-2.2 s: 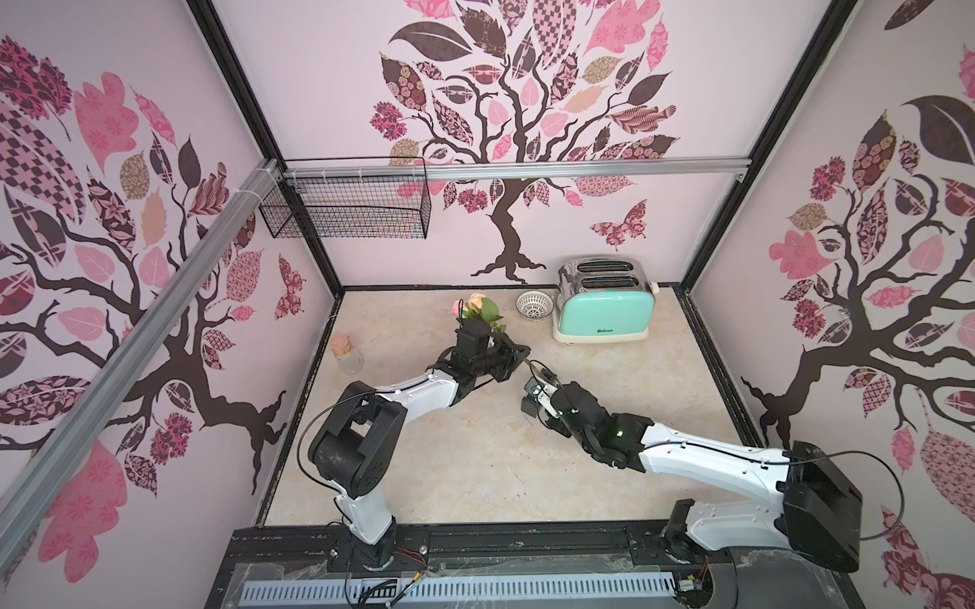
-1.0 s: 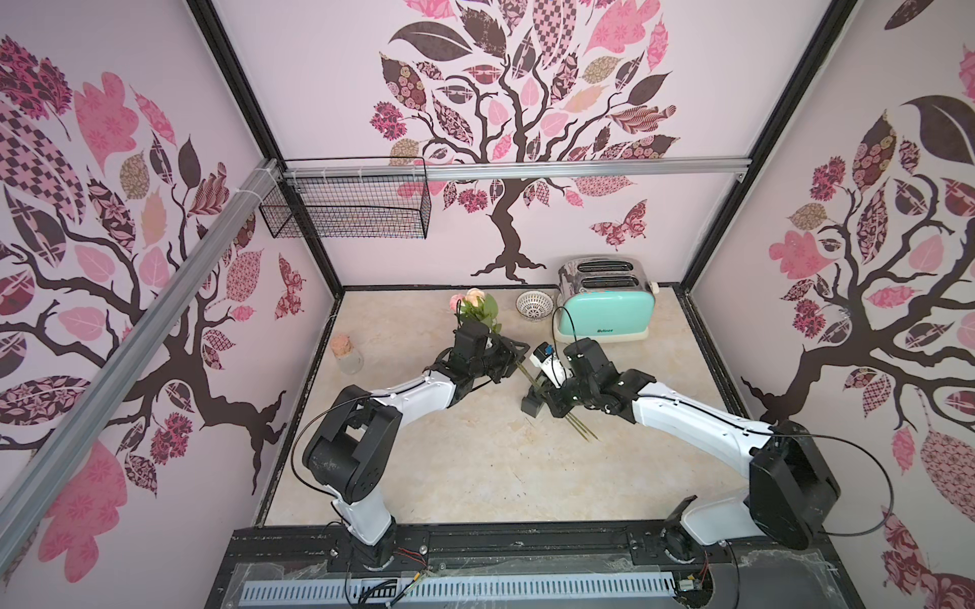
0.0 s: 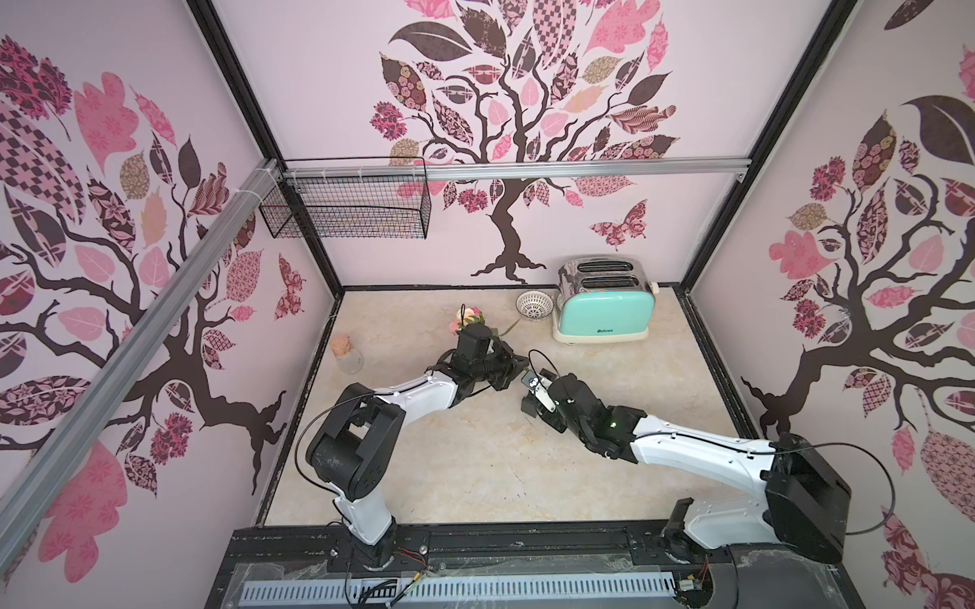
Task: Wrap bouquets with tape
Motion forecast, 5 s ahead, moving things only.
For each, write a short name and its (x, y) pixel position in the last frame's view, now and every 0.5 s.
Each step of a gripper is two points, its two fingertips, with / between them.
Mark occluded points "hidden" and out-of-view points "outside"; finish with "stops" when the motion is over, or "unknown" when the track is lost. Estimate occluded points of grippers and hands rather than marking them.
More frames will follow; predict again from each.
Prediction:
robot's right gripper: (541, 397)/(551, 383) (540, 386)/(555, 377) (537, 395)/(544, 394) (544, 387)/(544, 387) (539, 387)/(540, 386) (550, 388)/(551, 386) (541, 395)/(556, 378) (538, 393)/(545, 392) (536, 398)/(536, 397) (544, 395)/(545, 394) (538, 400)/(549, 384)

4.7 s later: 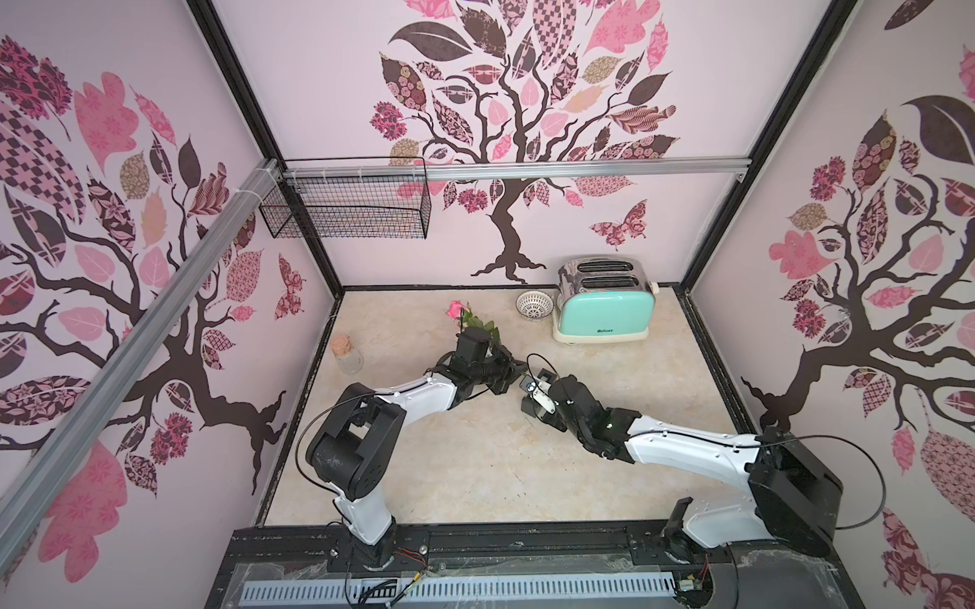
pink rose bouquet: (516, 364) (512, 375) (509, 390) (508, 396) stops
robot's left gripper: (528, 367)/(528, 366) (522, 376)/(523, 376) (517, 388)/(517, 388) (515, 394)/(515, 394) (515, 398)/(516, 398) (516, 397)/(516, 397) (515, 397)/(515, 397) (515, 395)/(515, 394) (514, 389)/(515, 389) (512, 396)/(512, 396) (511, 398)/(511, 398)
robot's right gripper: (546, 390)/(547, 389) (531, 405)/(547, 386) (532, 390)/(551, 377) (531, 399)/(550, 385) stops

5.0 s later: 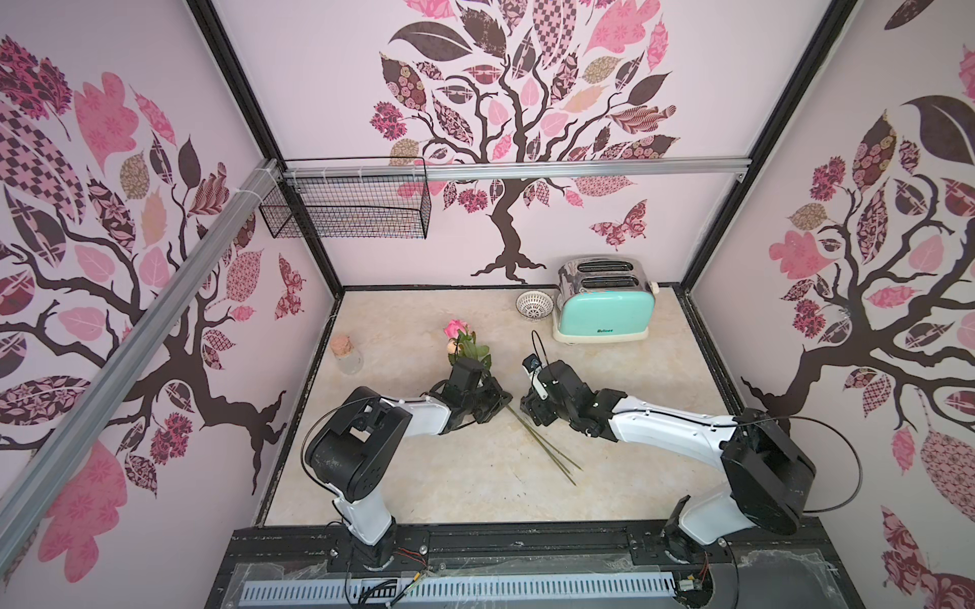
pink rose bouquet: (501, 399) (501, 399) (500, 386) (500, 367) (501, 362) (503, 361) (506, 360) (509, 358) (508, 358) (510, 360) (504, 356)
robot's left gripper: (511, 398)/(511, 398) (511, 398)/(511, 397) (510, 397)/(510, 397) (511, 358)/(511, 357) (513, 361)/(514, 361) (515, 360)/(515, 360) (519, 357)/(520, 357) (524, 353)/(524, 353) (515, 360)/(521, 354) (522, 369)/(524, 367) (513, 358)/(514, 357)
robot's right gripper: (525, 402)/(548, 384) (525, 408)/(546, 390) (524, 391)/(549, 372) (523, 373)/(539, 363) (511, 384)/(517, 380) (508, 388)/(516, 383) (507, 386)/(512, 383) (510, 385)/(511, 384) (515, 382)/(516, 381) (525, 387)/(527, 385) (523, 369)/(538, 362)

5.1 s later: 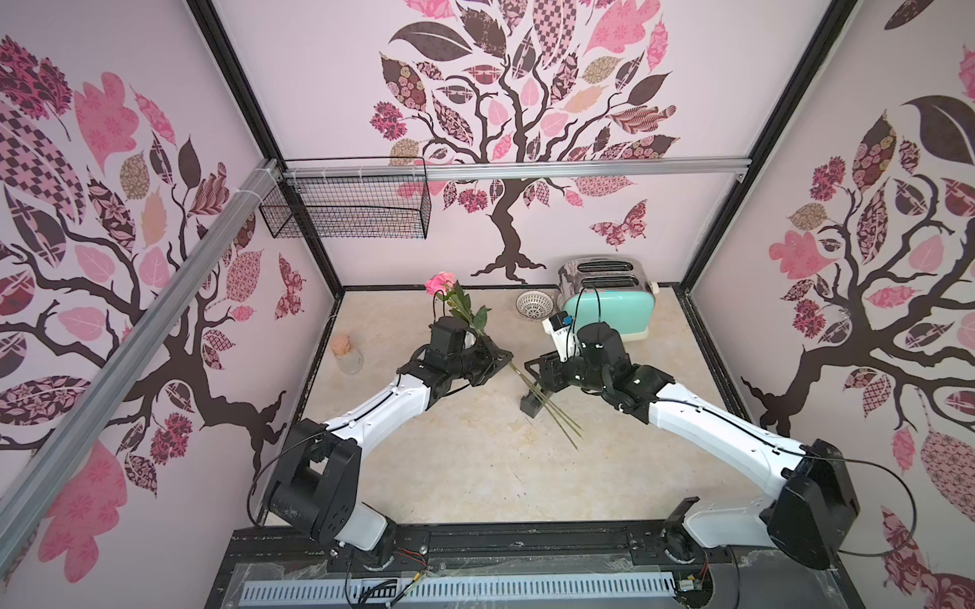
robot's right gripper: (524, 366)/(538, 360) (517, 369)/(525, 366) (517, 367)/(521, 366) (517, 367)/(517, 368) (520, 371)/(522, 371) (527, 379)/(529, 378) (524, 378)/(537, 370) (527, 366)/(533, 366) (524, 364)/(529, 365) (524, 365)/(525, 366) (523, 378)/(525, 377)

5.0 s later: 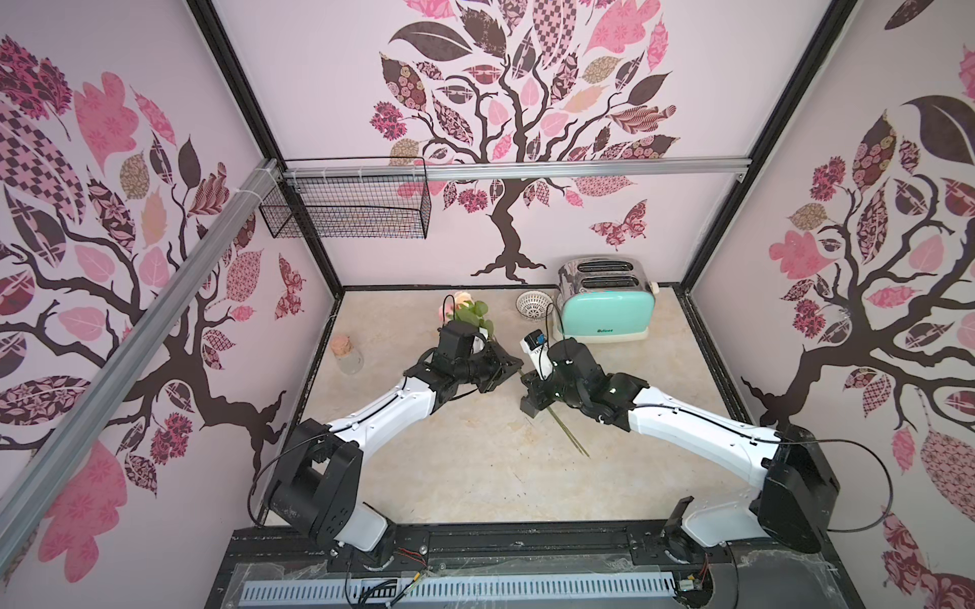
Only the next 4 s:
pink rose bouquet: (512, 365) (511, 363) (508, 360) (481, 363) (458, 376) stops
robot's left gripper: (521, 365)/(522, 364) (523, 361)/(523, 361) (522, 360)/(523, 359) (481, 343)/(481, 343) (458, 375)/(458, 375) (444, 380)/(468, 378) (371, 386)/(407, 373) (357, 379)/(392, 369) (367, 371)/(402, 364)
robot's right gripper: (523, 378)/(525, 377) (526, 375)/(529, 374) (522, 378)/(524, 377) (534, 365)/(559, 361) (567, 363)/(601, 361) (585, 365)/(622, 366) (621, 374)/(661, 379) (622, 361)/(659, 366) (625, 360)/(661, 365)

